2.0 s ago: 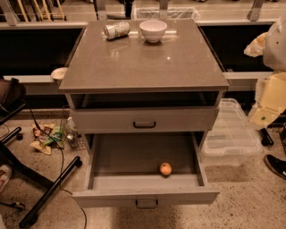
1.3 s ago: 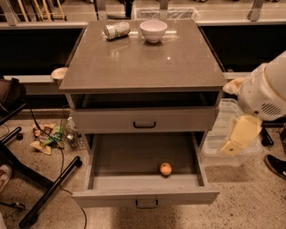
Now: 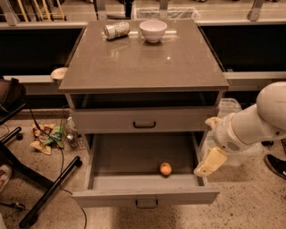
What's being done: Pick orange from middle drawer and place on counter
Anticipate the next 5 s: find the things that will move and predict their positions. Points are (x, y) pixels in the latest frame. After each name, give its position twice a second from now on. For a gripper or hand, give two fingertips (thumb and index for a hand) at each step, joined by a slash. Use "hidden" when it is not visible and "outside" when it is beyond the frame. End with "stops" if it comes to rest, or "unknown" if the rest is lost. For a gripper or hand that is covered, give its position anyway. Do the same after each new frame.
clear plastic lid: (231, 127) (231, 127) (231, 127) (231, 127) (231, 127) (231, 127) (231, 127) (231, 127) (232, 126) (245, 134) (254, 132)
robot gripper: (196, 174)/(206, 122) (191, 173)/(203, 125) (186, 173)/(199, 128) (181, 175)/(192, 135) (176, 176)/(185, 142) (174, 177)/(182, 145) (170, 178)/(178, 145) (166, 179)/(174, 146) (164, 179)/(171, 146) (163, 180)/(170, 148) (162, 177)/(167, 152)
human hand: outside outside outside outside outside outside outside (266, 156)/(268, 162) (255, 140)/(253, 153) outside outside

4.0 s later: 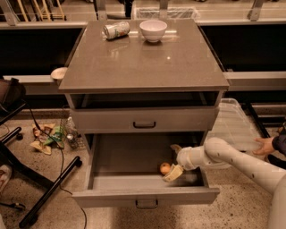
orange: (166, 169) (166, 169) (166, 168) (166, 168) (167, 168) (172, 166) (176, 165) (182, 161) (190, 152) (193, 149) (202, 138)
clear plastic lid: (232, 126) (245, 134) (254, 132) (261, 125) (275, 108) (277, 151) (279, 193) (279, 218) (278, 213) stops
robot gripper: (164, 179)/(171, 146) (163, 180)/(170, 148) (162, 177)/(167, 152) (161, 172)/(164, 158) (161, 172)/(163, 161) (165, 171)/(168, 159) (169, 170)/(172, 157) (175, 166)/(178, 152) (181, 158)/(185, 144) (184, 155)/(188, 140) (192, 143)/(197, 129)

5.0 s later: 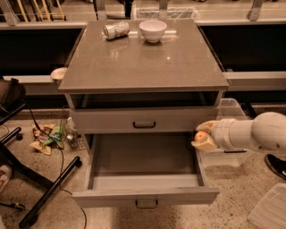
orange: (202, 138) (207, 130) (212, 124) (218, 115) (226, 100) (225, 90) (224, 80) (220, 72) (212, 66) (204, 62) (198, 59)
clear plastic lid: (278, 212) (277, 209) (276, 210) (275, 212) (275, 212) (277, 210) (280, 208) (281, 206) (281, 205) (279, 200) (274, 191)
robot gripper: (192, 143)/(197, 129) (197, 135)/(203, 121) (202, 128)/(208, 114) (207, 119)/(213, 105) (214, 103)/(220, 89) (214, 92)/(220, 79) (213, 81)/(220, 69) (210, 71)/(217, 60) (202, 64)/(209, 55) (194, 58)/(202, 51) (189, 55)/(197, 49)

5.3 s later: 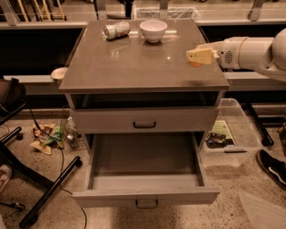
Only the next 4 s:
orange: (196, 59) (190, 55) (184, 51) (179, 54) (175, 56) (175, 58) stops
clear plastic lid: (266, 215) (259, 217) (254, 217) stops
stack of flat gray items: hidden hidden hidden hidden hidden (256, 111) (217, 127) (218, 129) (219, 132)
robot gripper: (187, 55)/(195, 49) (182, 51)/(190, 46) (176, 47)/(184, 42) (170, 50)/(179, 46) (167, 52)/(176, 48) (166, 53)/(175, 49) (167, 54)/(176, 50) (165, 55)/(177, 50) (163, 56)/(179, 50)
human hand: outside outside outside outside outside (268, 116)/(260, 124) (226, 127)/(223, 136) outside outside

